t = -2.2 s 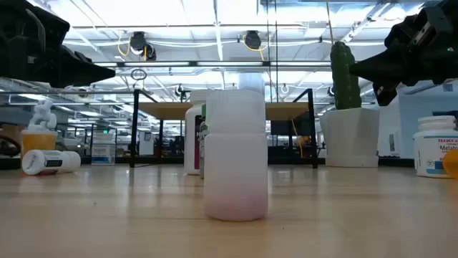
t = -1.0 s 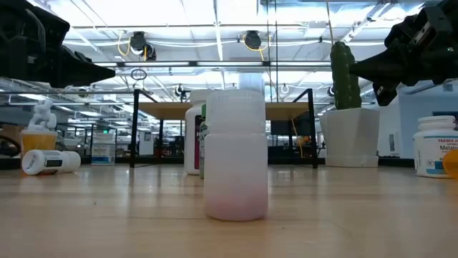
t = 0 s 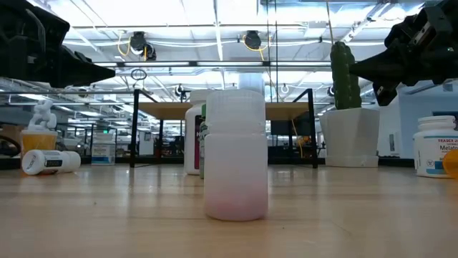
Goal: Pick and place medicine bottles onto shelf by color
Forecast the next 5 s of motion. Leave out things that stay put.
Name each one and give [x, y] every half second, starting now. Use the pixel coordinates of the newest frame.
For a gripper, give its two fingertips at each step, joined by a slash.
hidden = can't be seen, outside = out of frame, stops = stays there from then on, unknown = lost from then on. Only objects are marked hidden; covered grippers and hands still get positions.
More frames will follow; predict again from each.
white bottle with maroon label: [203, 133] [203, 133] [203, 133] [203, 133] [203, 133] [203, 133] [203, 133] [216, 114] [250, 69] [263, 70] [272, 83]
robot's left gripper: [114, 74]/[114, 74] [114, 74]/[114, 74] [114, 74]/[114, 74] [115, 74]/[114, 74] [116, 34]/[115, 33] [117, 36]/[116, 36] [118, 41]/[118, 41] [119, 43]/[118, 43] [121, 50]/[120, 50] stops
robot's right gripper: [354, 76]/[354, 76] [354, 76]/[354, 76] [351, 72]/[351, 72] [328, 47]/[325, 56] [255, 58]/[256, 65] [212, 59]/[205, 73] [202, 88]/[194, 102] [198, 97]/[195, 105] [240, 34]/[244, 38] [266, 55]/[271, 59] [267, 71]/[272, 76]

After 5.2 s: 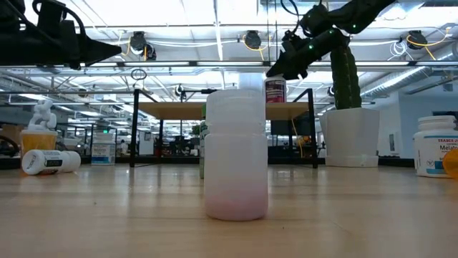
green-capped bottle: [216, 141] [216, 141] [216, 141] [216, 141] [216, 141] [216, 141] [215, 141] [223, 122] [266, 79] [277, 85] [278, 89]
robot's left gripper: [122, 50]/[123, 50] [123, 50]/[123, 49] [128, 48]/[128, 45] [155, 52]/[153, 48] [187, 75]/[187, 74] stops
robot's right gripper: [267, 73]/[273, 78] [272, 35]/[277, 42] [280, 25]/[279, 37] [278, 42]/[277, 57] [231, 71]/[230, 87] [205, 98]/[214, 109] [209, 110]/[218, 118] [215, 97]/[217, 105] [267, 44]/[268, 50] [272, 64]/[274, 68] [273, 77]/[276, 81]

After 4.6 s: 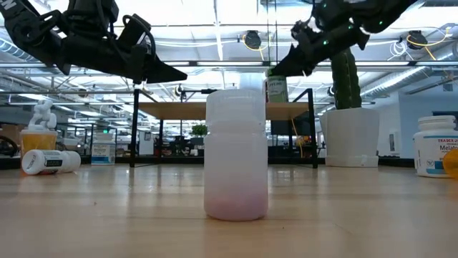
white melatonin bottle with blue label: [438, 147] [438, 147] [438, 147] [438, 147] [438, 147] [438, 147] [438, 147] [438, 147] [438, 147] [438, 147] [420, 137]
robot's right gripper: [272, 69]/[274, 73] [273, 78]/[277, 81] [275, 67]/[279, 71] [281, 43]/[285, 49] [284, 67]/[288, 68] [283, 75]/[286, 76] [298, 57]/[296, 61] [411, 75]/[389, 88] [452, 98]/[423, 104] [454, 118]/[428, 121] [441, 118]/[426, 121]

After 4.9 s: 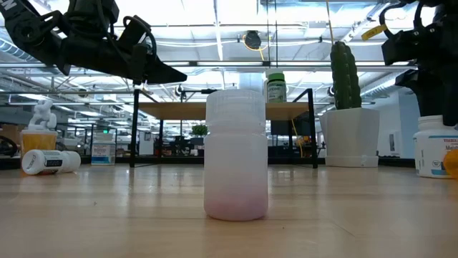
white melatonin bottle with blue label: [439, 147] [348, 95] [291, 70] [281, 77] [282, 83] stops
orange pill bottle: [457, 163] [449, 163] [447, 163] [450, 163] stops
robot's left gripper: [186, 78]/[188, 78] [186, 80]/[188, 79] [185, 83]/[187, 83] [184, 87]/[186, 86] stops
robot's right gripper: [449, 119]/[431, 122] [351, 67]/[347, 77] [281, 52]/[283, 56] [285, 66]/[287, 68] [284, 73]/[287, 75] [282, 71]/[284, 74] [289, 46]/[291, 50] [299, 61]/[298, 66] [299, 85]/[297, 91] [303, 87]/[300, 95] [308, 81]/[300, 93]

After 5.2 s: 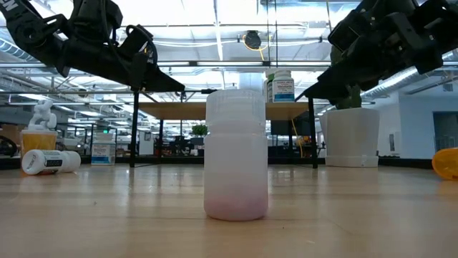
translucent bottle with pink contents: [236, 155] [236, 155] [236, 155] [236, 155] [236, 155] [236, 155] [240, 155] [240, 153] [228, 143] [214, 133] [216, 132]
robot's left gripper: [183, 89]/[186, 88] [184, 89]/[186, 88] [184, 89]/[186, 88] [184, 89]/[186, 88] [184, 89]/[186, 88] [183, 90]/[186, 88] [184, 90]/[186, 88] [184, 86]/[187, 85] [185, 86]/[187, 85] [192, 87]/[187, 83] [222, 98]/[215, 97]
robot's right gripper: [316, 76]/[304, 89] [317, 75]/[304, 88] [305, 110]/[295, 118] [282, 119]/[266, 125] [262, 139]/[245, 140] [271, 160]/[239, 160] [274, 186]/[211, 184] [258, 177]/[218, 176] [229, 142]/[205, 146] [217, 144]/[217, 141] [216, 142]/[218, 140]

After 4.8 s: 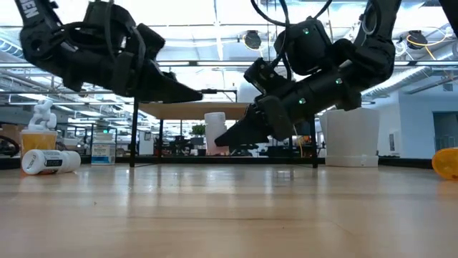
translucent bottle with pink contents: [217, 134] [215, 129] [214, 128] [215, 127] [220, 117] [230, 95] [241, 72] [250, 81] [252, 97] stops
robot's left gripper: [206, 97]/[198, 95] [226, 108]/[221, 108] [224, 110]/[222, 112] [224, 110]/[222, 112] [223, 110]/[222, 111] [222, 109]/[223, 109] [246, 65]/[251, 63] [254, 76]/[259, 75] [254, 94]/[259, 93] stops
robot's right gripper: [216, 143]/[218, 141] [214, 138]/[216, 137] [213, 135]/[215, 134] [214, 136]/[216, 136] [216, 135]/[219, 135] [237, 136]/[242, 137] [277, 146]/[279, 150] [273, 139]/[274, 144] [275, 144]/[277, 147] stops

